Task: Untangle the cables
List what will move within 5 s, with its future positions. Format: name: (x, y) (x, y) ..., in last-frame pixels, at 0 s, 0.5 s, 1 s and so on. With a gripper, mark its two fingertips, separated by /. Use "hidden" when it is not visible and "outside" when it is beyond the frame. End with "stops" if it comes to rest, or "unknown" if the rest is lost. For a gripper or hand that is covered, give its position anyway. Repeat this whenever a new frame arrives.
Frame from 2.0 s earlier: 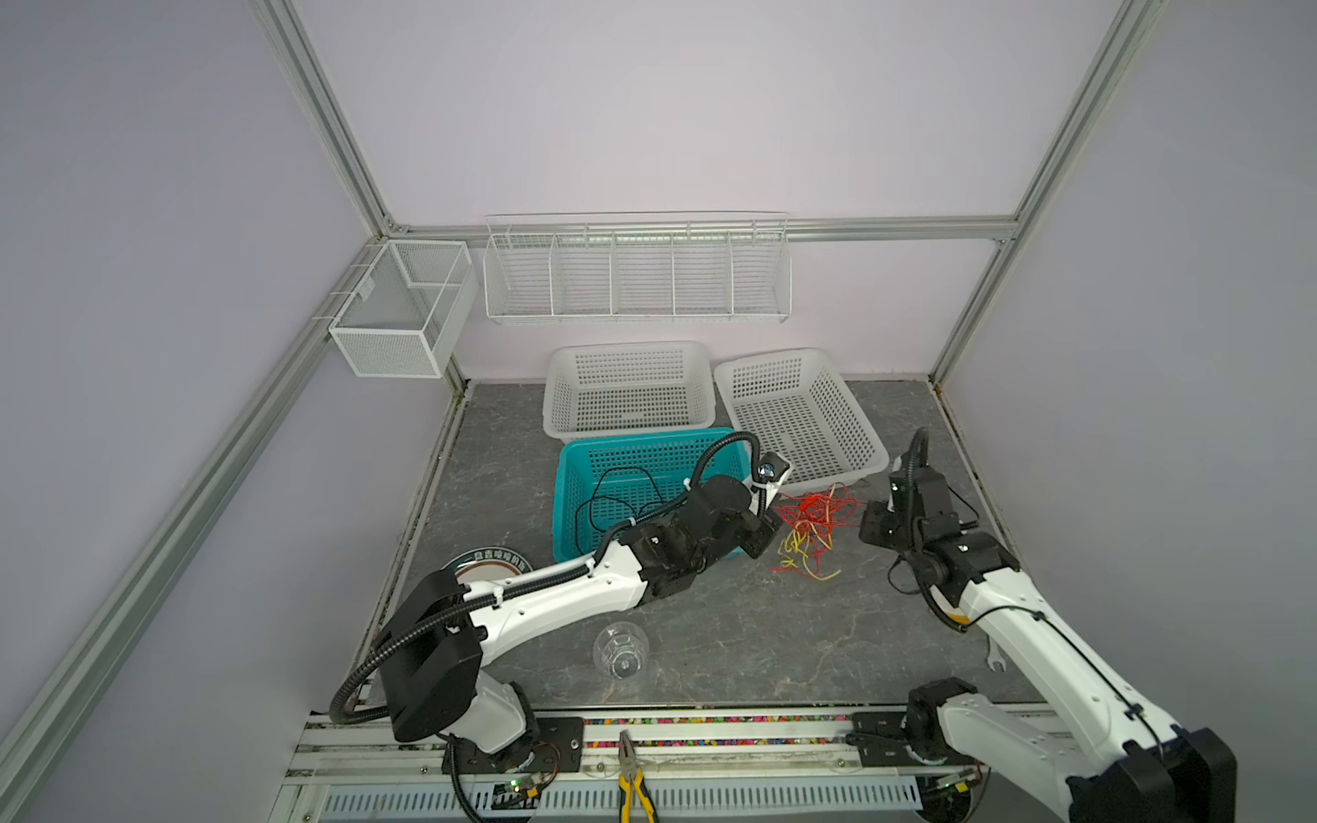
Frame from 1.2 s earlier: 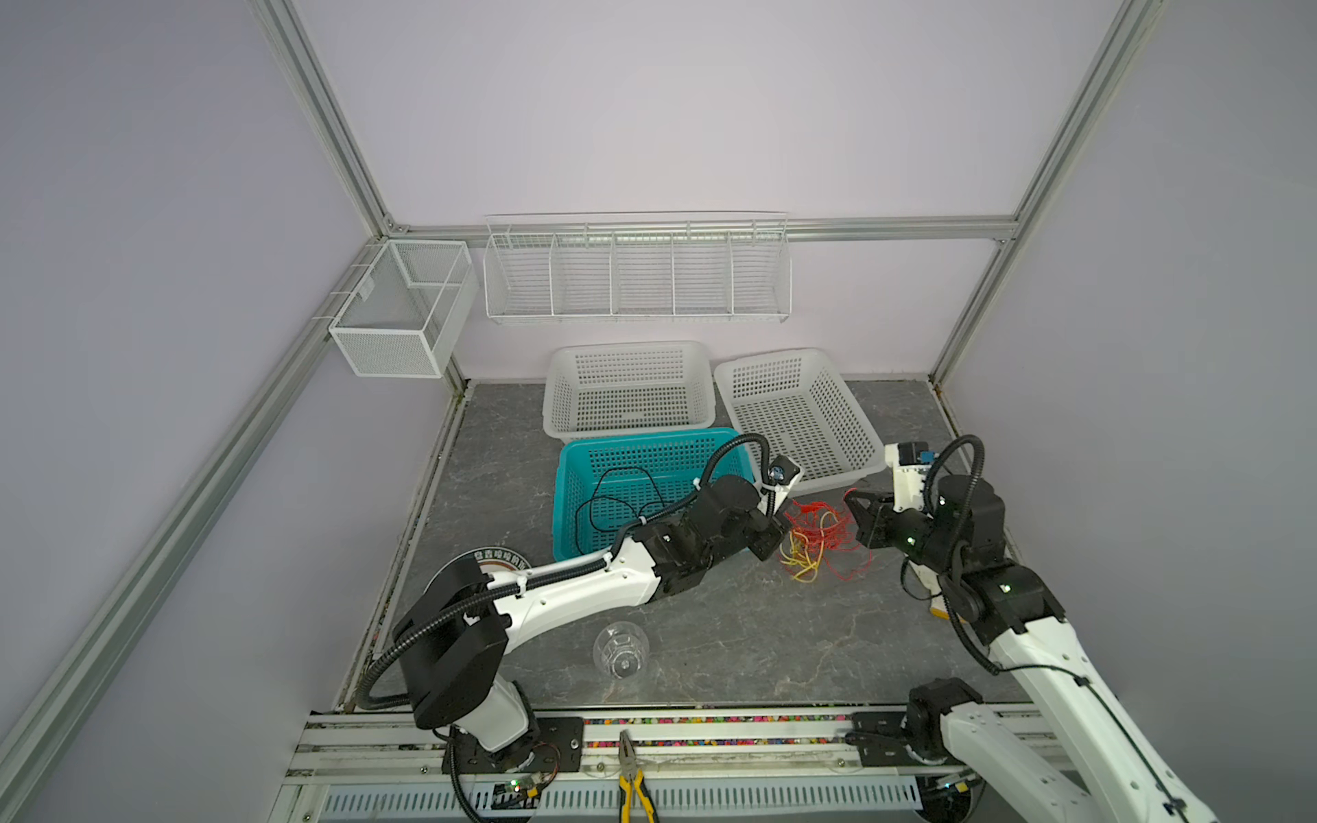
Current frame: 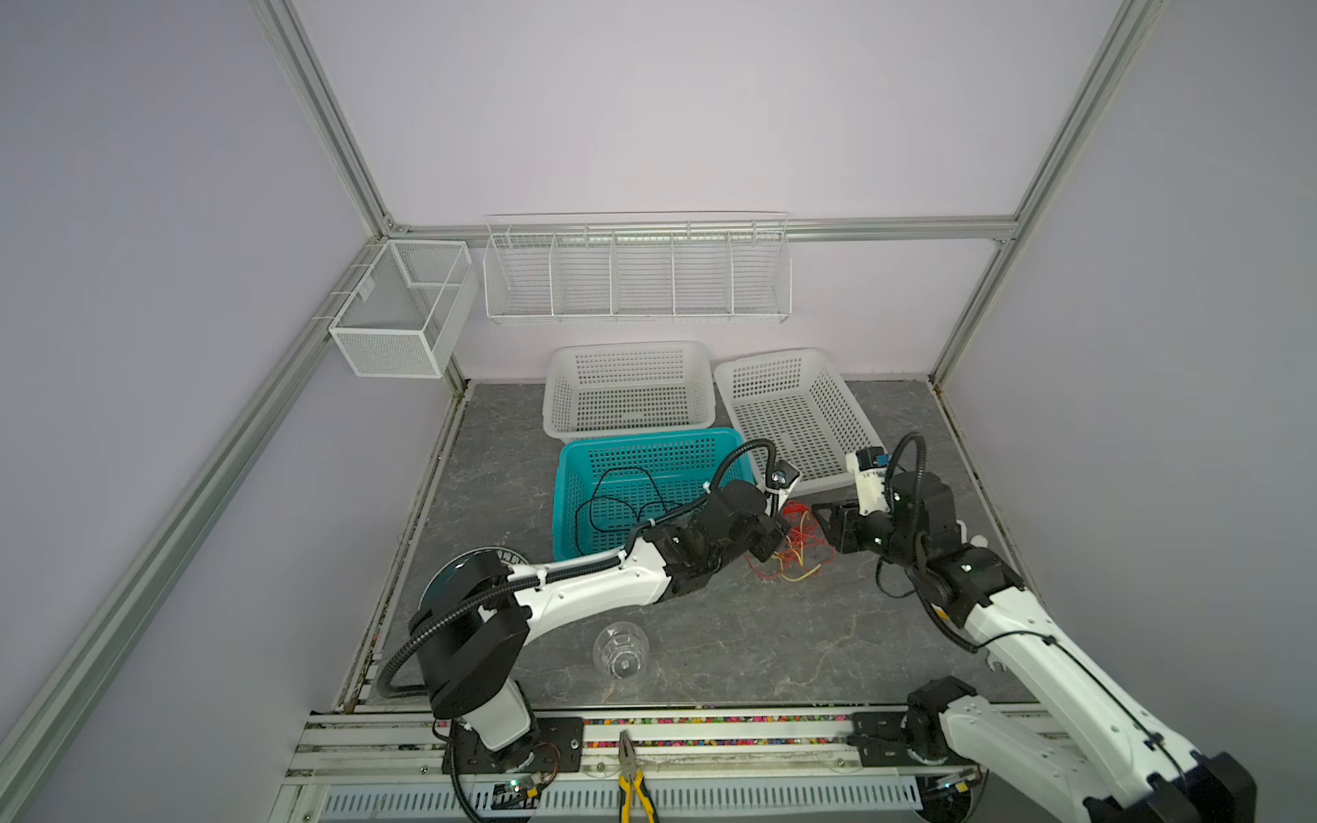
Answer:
left gripper: (788, 533)/(778, 549) (788, 533)/(778, 549) (788, 534)/(778, 550) (788, 535)/(778, 551) (790, 533)/(780, 551) (792, 536)/(782, 553) (792, 531)/(782, 548) (793, 532)/(783, 549) (794, 534)/(783, 550) (795, 530)/(784, 547) (799, 505)/(787, 523)

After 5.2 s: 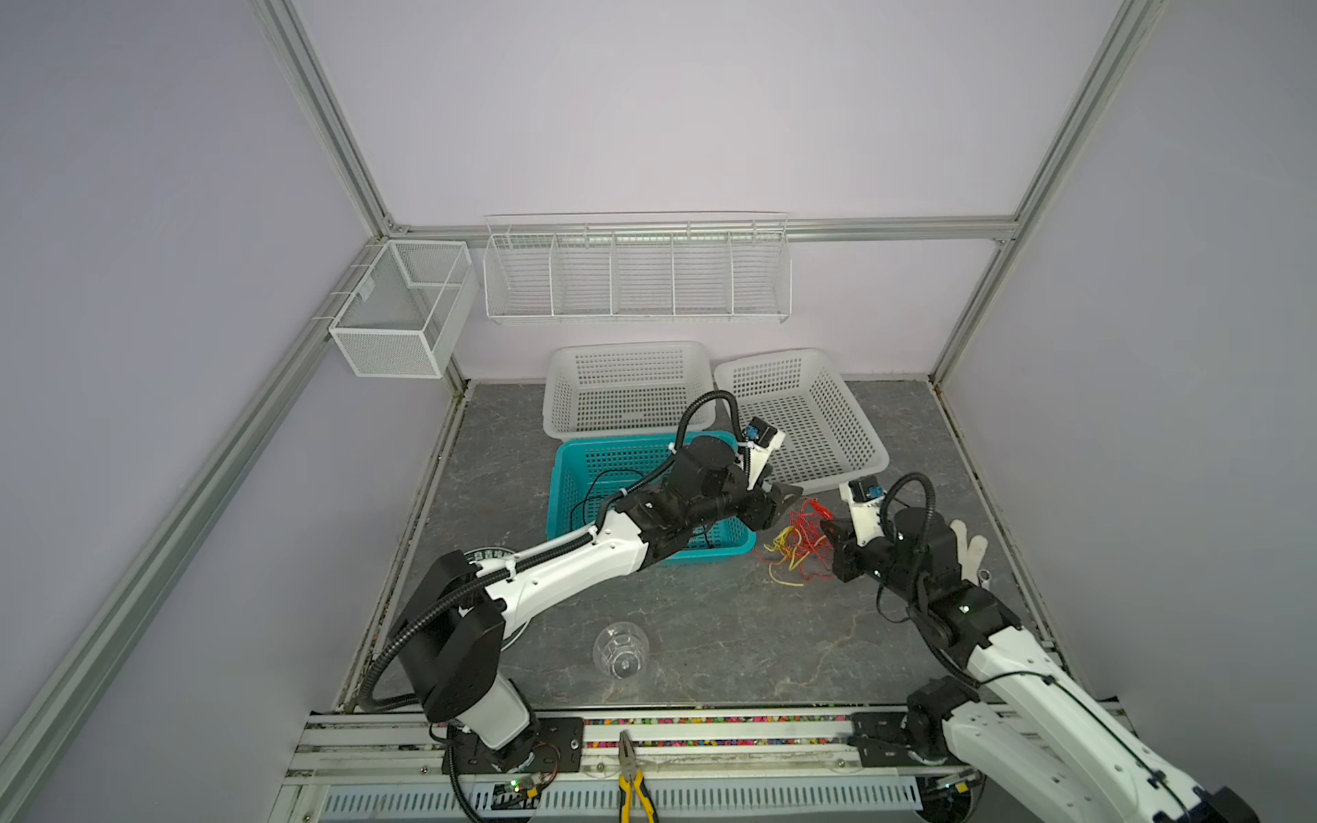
long red cable: (811, 531) (811, 531) (810, 531) (807, 530) (811, 523) (834, 515) (849, 507) (847, 507) (865, 534) (858, 537) (851, 540)
short red cable: (805, 545) (805, 546) (804, 547) (803, 544) (807, 532) (822, 527) (832, 524) (834, 527) (850, 544) (843, 549) (835, 553)
yellow cable: (788, 551) (787, 552) (786, 553) (786, 548) (781, 527) (812, 528) (834, 527) (829, 525) (829, 547) stops
left gripper: (800, 494)/(788, 512) (803, 504)/(789, 525) (804, 514)/(790, 537) (801, 514)/(789, 534) (780, 504)/(774, 514) (762, 489)/(757, 498) (742, 479)/(737, 488) (702, 465)/(696, 476) (692, 431)/(681, 451) (735, 460)/(721, 481) (778, 489)/(761, 512)
right gripper: (823, 525)/(827, 533) (821, 524)/(825, 532) (818, 523)/(823, 531) (812, 526)/(818, 535) (838, 521)/(842, 529) (857, 529)/(858, 540) (868, 531)/(866, 543) (866, 520)/(863, 532) (874, 534)/(872, 544) (870, 529)/(870, 540) (866, 525)/(868, 535)

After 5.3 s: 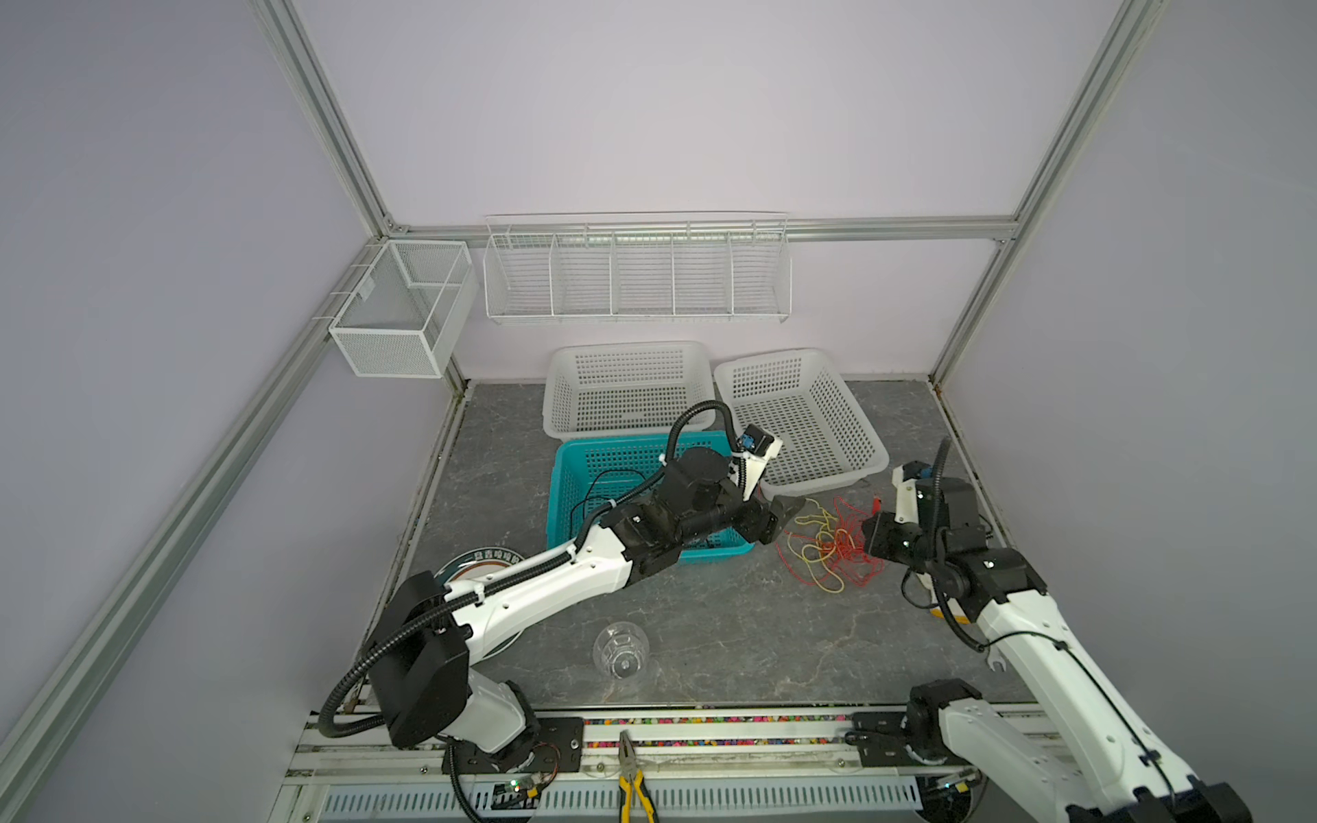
short red cable: (831, 556) (828, 560) (819, 564) (819, 566) (823, 566) (821, 564) (817, 566) (815, 570) stops
yellow cable: (821, 545) (812, 554) (796, 566) (796, 562) (807, 562) (811, 562) (811, 566) (809, 566) (807, 564) (799, 563) (794, 561)
left gripper: (800, 504)/(782, 529) (806, 511)/(788, 538) (815, 514)/(796, 541) (805, 518)/(796, 531) (805, 514)/(796, 527) (805, 514)/(796, 527) (817, 508)/(794, 539) (819, 510)/(794, 541) (818, 515)/(794, 544) (810, 531)/(794, 550) (808, 539)/(797, 552)
right gripper: (864, 523)/(866, 533) (851, 523)/(855, 533) (833, 527)/(837, 535) (829, 525)/(833, 533) (852, 531)/(856, 539) (852, 531)/(856, 541) (844, 543)/(844, 556) (833, 541)/(833, 556) stops

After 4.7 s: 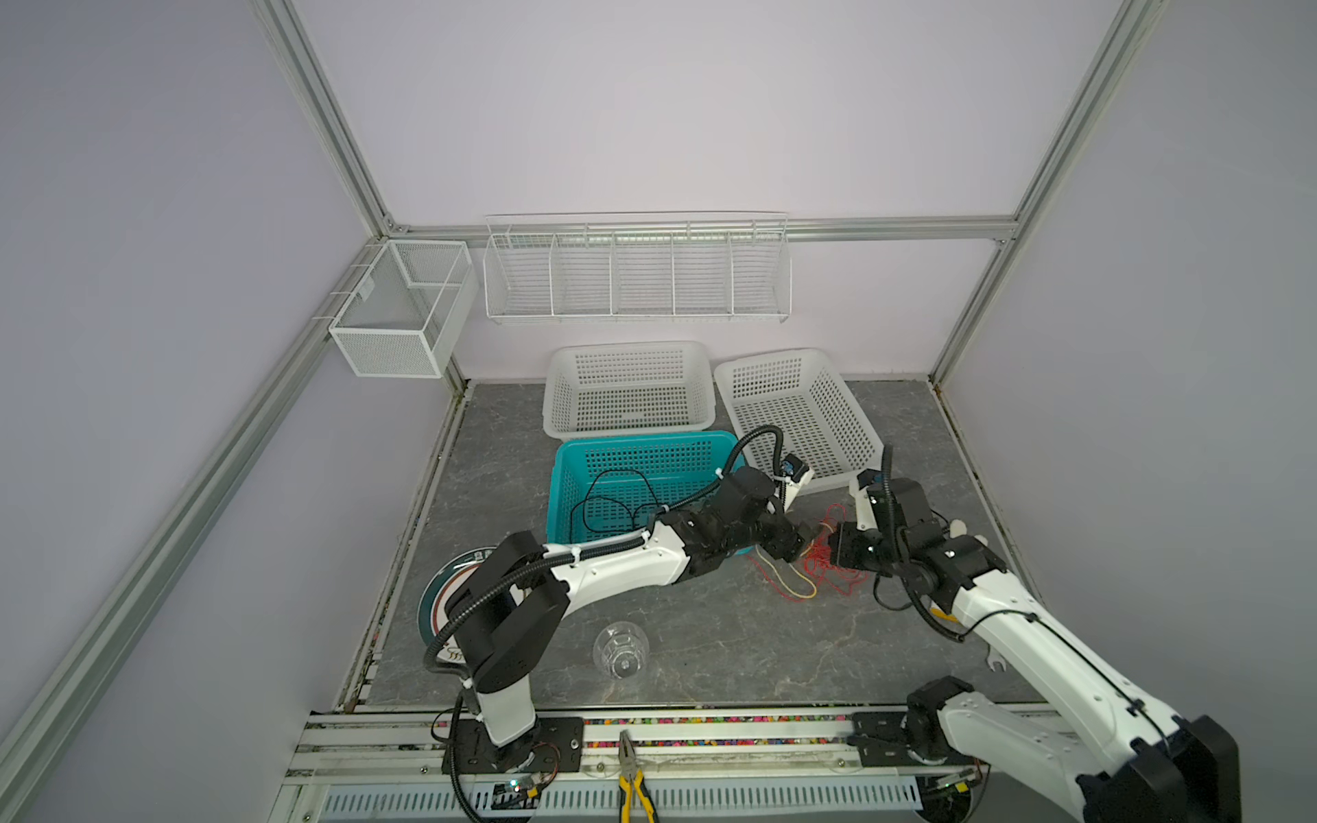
long red cable: (829, 556) (829, 549) (831, 544) (835, 536) (843, 531) (850, 528) (868, 512) (902, 473) (908, 465) stops
yellow cable: (794, 562) (794, 560) (795, 556) (798, 552) (811, 549) (823, 546) (840, 532) (873, 501) (880, 496) (887, 495) (892, 494)
left gripper: (805, 541)/(794, 553) (810, 538)/(799, 552) (815, 533)/(800, 550) (825, 523)/(800, 548) (824, 518)/(798, 546) (821, 519)/(797, 548) (818, 532)/(798, 556) (820, 549)/(802, 570) (831, 558)/(813, 579) stops
right gripper: (829, 537)/(831, 549) (828, 535)/(831, 544) (828, 533)/(832, 542) (834, 530)/(838, 538) (846, 528)/(850, 536) (854, 528)/(857, 536) (870, 523)/(870, 532) (899, 508)/(896, 518) (903, 504)/(899, 514) (909, 506)/(905, 517) (914, 509)/(910, 519)

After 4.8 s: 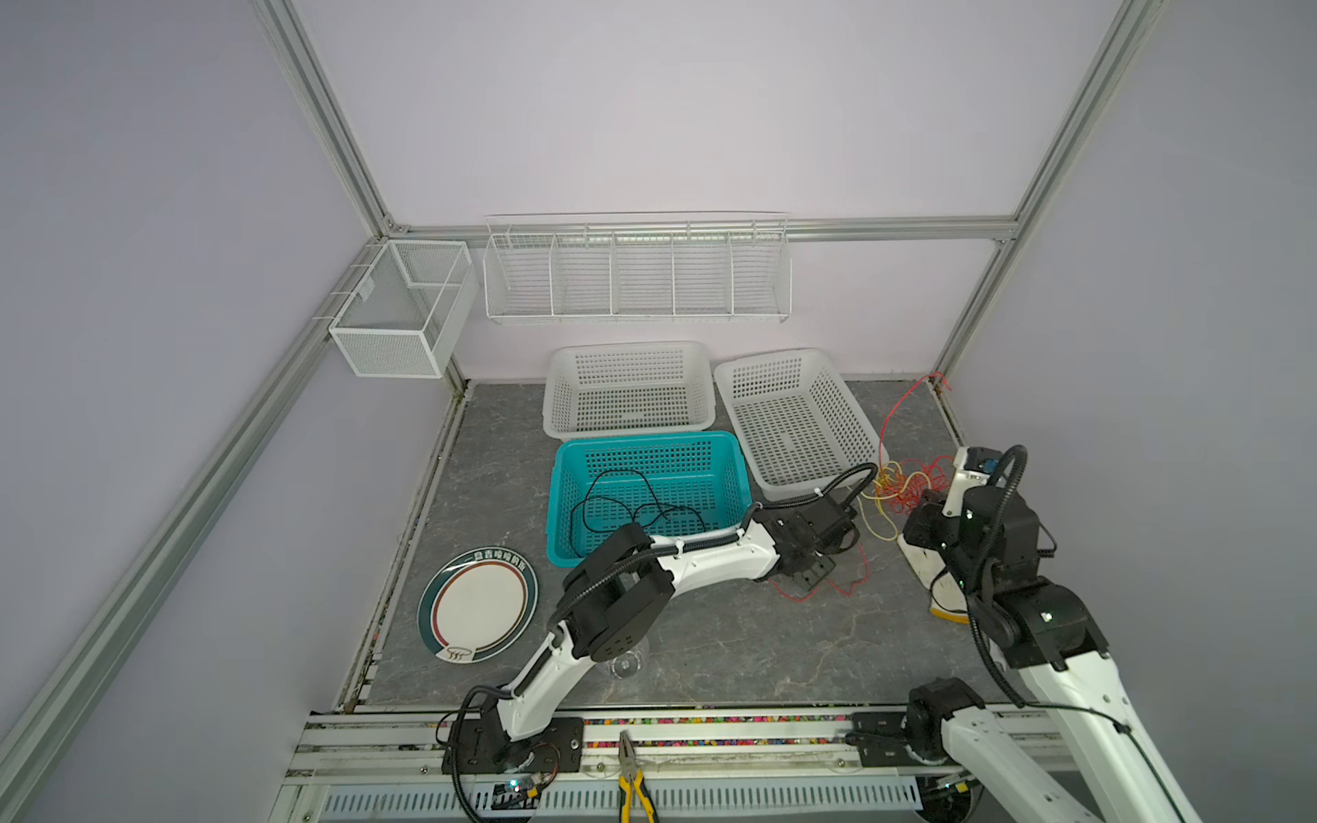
long red cable: (916, 465) (918, 467) (918, 473) (925, 478) (922, 485) (906, 504) (889, 514) (875, 514) (859, 512) (844, 512) (834, 520)
short red cable: (823, 580) (823, 580) (821, 584) (836, 557) (814, 481) (809, 418) (812, 423) (807, 440) (802, 444) stops
yellow cable: (891, 494) (893, 494) (893, 500) (902, 503) (898, 514) (879, 531) (859, 538) (841, 538) (822, 535) (808, 532) (803, 541)
left gripper: (831, 566)/(811, 586) (831, 568)/(811, 588) (831, 574)/(811, 595) (833, 548)/(823, 562) (798, 505)/(791, 514) (794, 441)/(786, 451) (807, 423)/(796, 436) (810, 434)/(796, 455) (810, 450)/(792, 477) (806, 472)/(791, 495) (798, 491)/(787, 507)
right gripper: (914, 508)/(910, 518) (916, 510)/(912, 521) (916, 514)/(912, 525) (924, 521)/(920, 532) (923, 528)/(919, 538) (912, 538)/(908, 549) (899, 539)/(895, 551) (882, 533)/(879, 549) (863, 524)/(866, 547) (849, 522)/(859, 547) (844, 529)/(852, 550)

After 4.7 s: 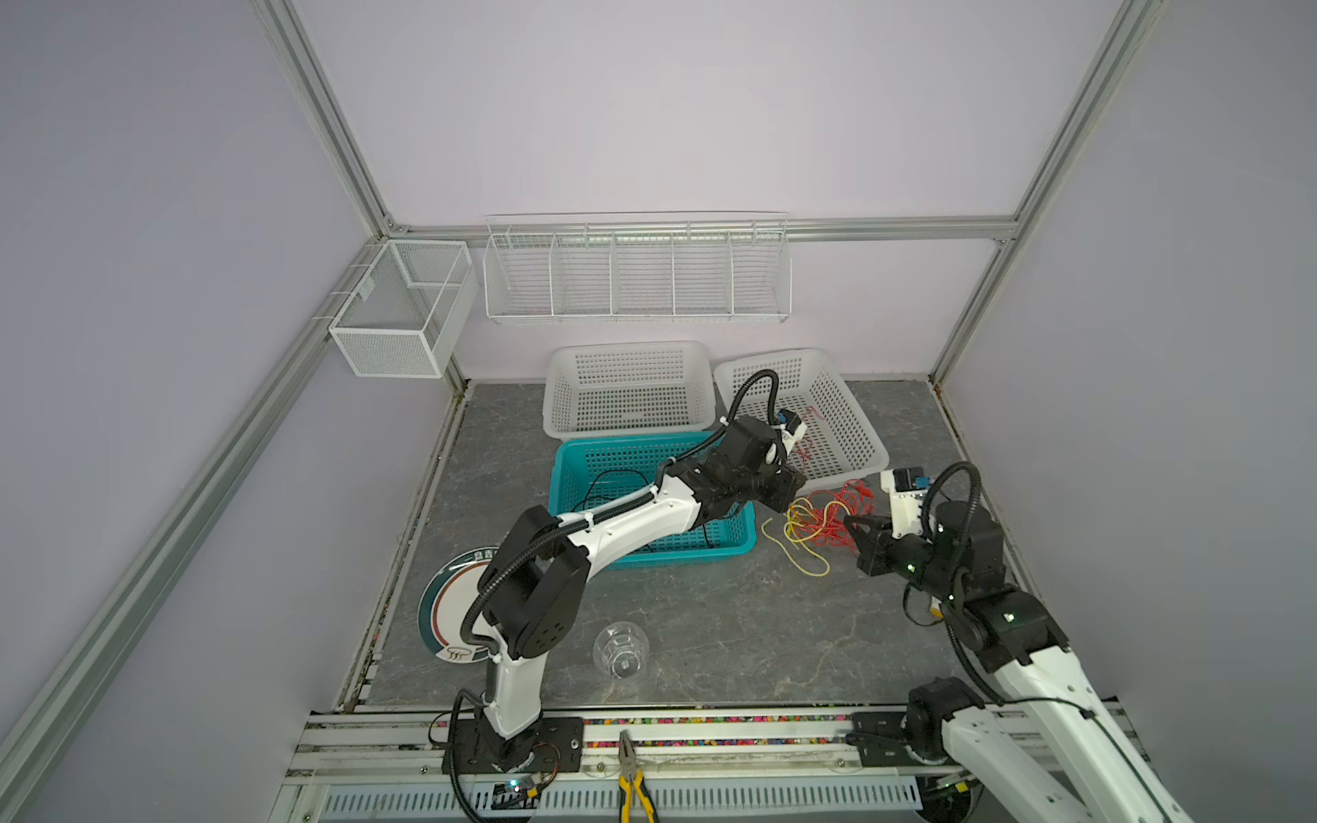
long red cable: (837, 512) (832, 524) (823, 525) (809, 514) (789, 518) (760, 518) (729, 518) (736, 526) (732, 531) (726, 526) (720, 514)
yellow cable: (803, 531) (803, 548) (807, 547) (817, 523) (814, 516) (825, 520) (838, 521) (823, 530) (805, 541) (807, 543) hidden
left gripper: (805, 481)/(790, 502) (794, 497)/(785, 511) (768, 500)/(761, 510) (741, 500)/(735, 508) (691, 495)/(685, 504) (647, 492)/(642, 500) (605, 484)/(601, 492) (635, 488)/(631, 496) (668, 492)/(664, 500) (681, 487)/(677, 496) (691, 481)/(687, 490)
right gripper: (844, 521)/(856, 547) (844, 534)/(849, 552) (852, 541)/(850, 556) (852, 541)/(848, 556) (847, 538)/(845, 553) (848, 537)/(846, 551) (854, 539)/(852, 553) (847, 537)/(848, 553) (808, 532)/(818, 553) (757, 547)/(780, 571) (737, 576)/(774, 603)

